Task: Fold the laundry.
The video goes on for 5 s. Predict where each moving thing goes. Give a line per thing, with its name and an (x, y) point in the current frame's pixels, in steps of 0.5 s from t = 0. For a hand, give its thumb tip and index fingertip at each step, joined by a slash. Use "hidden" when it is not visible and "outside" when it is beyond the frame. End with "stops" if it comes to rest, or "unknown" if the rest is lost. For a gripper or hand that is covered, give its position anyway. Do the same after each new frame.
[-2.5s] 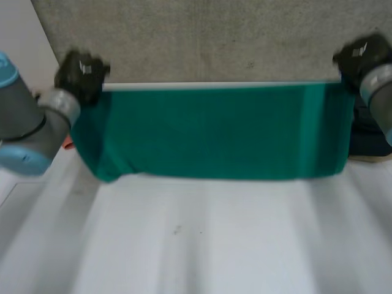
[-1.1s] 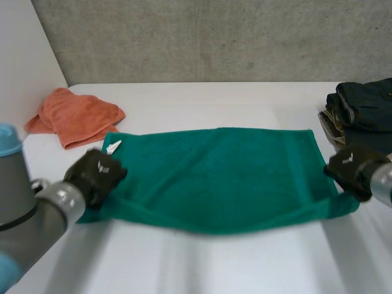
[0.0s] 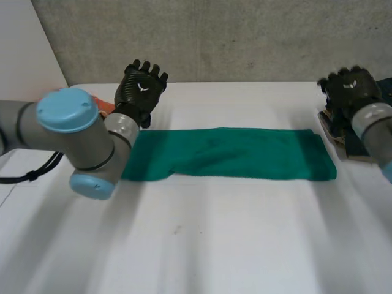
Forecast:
green towel: (222, 154) (222, 155) (223, 156) (223, 156) (224, 156) (232, 158) (217, 163) (202, 164) (196, 162) (191, 169) (192, 170)
left robot hand: (146, 126)/(165, 75) (143, 149)/(159, 95) (139, 149)/(155, 92) (135, 148)/(151, 88) (137, 148)/(153, 88) (121, 137)/(135, 71) (117, 133)/(129, 64) (125, 135)/(137, 67) (135, 138)/(148, 70) (171, 144)/(183, 84) (161, 189)/(168, 137)
right robot hand: (334, 132)/(320, 83) (347, 177)/(331, 150) (362, 171)/(345, 149) (352, 174)/(340, 148) (347, 176)/(335, 158) (293, 132)/(276, 117) (234, 143)/(205, 111) (208, 162)/(178, 127) (205, 162)/(183, 138) (217, 159)/(201, 106) (224, 179)/(208, 132)

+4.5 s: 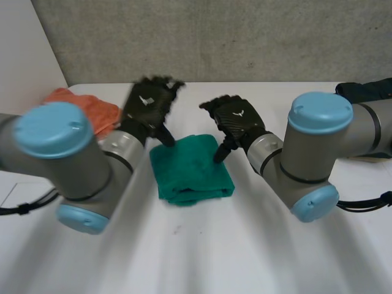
green towel: (191, 169) (192, 170) (191, 170) (187, 165) (186, 162) (193, 142) (270, 96) (370, 80) (369, 94) stops
left robot hand: (171, 144)/(183, 84) (161, 189)/(168, 137) (193, 165)/(222, 108) (202, 150)/(242, 98) (199, 148)/(241, 100) (195, 143)/(232, 90) (192, 131)/(224, 66) (201, 126)/(237, 57) (190, 99)/(217, 38) (121, 83)/(133, 39) (63, 135)/(78, 98)
right robot hand: (217, 159)/(201, 106) (224, 179)/(208, 132) (213, 190)/(192, 148) (205, 185)/(185, 151) (204, 180)/(185, 149) (212, 153)/(195, 122) (224, 111)/(211, 83) outside outside (297, 117)/(277, 66) (270, 207)/(238, 158)

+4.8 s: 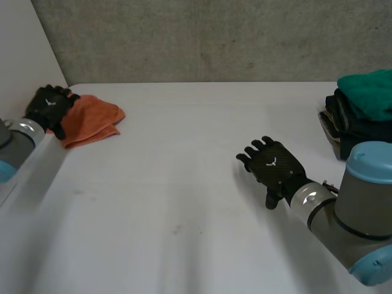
orange towel: (75, 118) (75, 117) (75, 116) (76, 119) (76, 119) (75, 117) (142, 116) (198, 138) (216, 174) (227, 196) (223, 135)
left robot hand: (62, 137)/(79, 97) (64, 131)/(77, 99) (66, 126)/(74, 101) (93, 75)/(100, 60) (86, 108)/(94, 81) (80, 125)/(90, 100) (137, 70)/(146, 53) (181, 91)/(194, 67) (192, 184)/(214, 145) (208, 249)/(239, 206) (169, 163)/(188, 130)
right robot hand: (270, 206)/(238, 157) (270, 209)/(238, 159) (270, 211)/(239, 161) (274, 208)/(243, 157) (276, 205)/(246, 155) (278, 204)/(248, 154) (286, 195)/(259, 143) (289, 185)/(266, 133) (285, 178)/(267, 128) (276, 172)/(267, 130) (297, 85)/(300, 60)

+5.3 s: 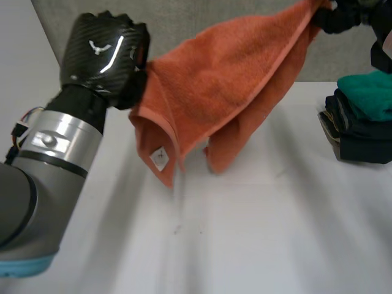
orange towel: (221, 89) (195, 152) (191, 164) (195, 120) (198, 85) (196, 125) (202, 161) (204, 162) (205, 162) (205, 142) (205, 88)
left robot hand: (136, 95)/(145, 69) (134, 120)/(140, 83) (137, 171)/(152, 132) (126, 112)/(137, 86) (114, 55)/(116, 42) (112, 123)/(113, 105) (120, 182)/(133, 145) (128, 194)/(150, 162) (134, 197)/(156, 174) (92, 145)/(100, 126) (70, 79)/(71, 62)
right robot hand: (315, 20)/(325, 5) (243, 128)/(226, 82) (258, 177)/(229, 128) (273, 107)/(255, 74) (277, 49)/(270, 30) (264, 139)/(250, 115) (263, 184)/(249, 164) (263, 185)/(249, 166) (263, 186)/(249, 167) (305, 137)/(290, 118) (324, 82)/(310, 60)

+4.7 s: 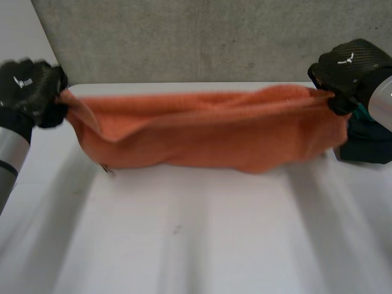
orange towel: (205, 129) (205, 62) (201, 91) (195, 160) (192, 158) (191, 155) (194, 158) (194, 160) (208, 154) (231, 142) (211, 93)
left robot hand: (63, 110)/(64, 92) (75, 59)/(76, 43) (89, 77)/(89, 62) (93, 124)/(92, 108) (88, 117)/(86, 101) (82, 107)/(81, 89) (87, 116)/(87, 99) (90, 121)/(90, 105) (85, 122)/(84, 106) (85, 111)/(85, 95) (82, 85)/(81, 70)
right robot hand: (332, 104)/(317, 86) (319, 67)/(306, 44) (292, 118)/(277, 83) (287, 186)/(265, 148) (303, 165)/(281, 137) (313, 146)/(295, 119) (303, 165)/(285, 140) (294, 169)/(278, 148) (330, 146)/(313, 128) (368, 106)/(354, 88) (346, 76)/(337, 57)

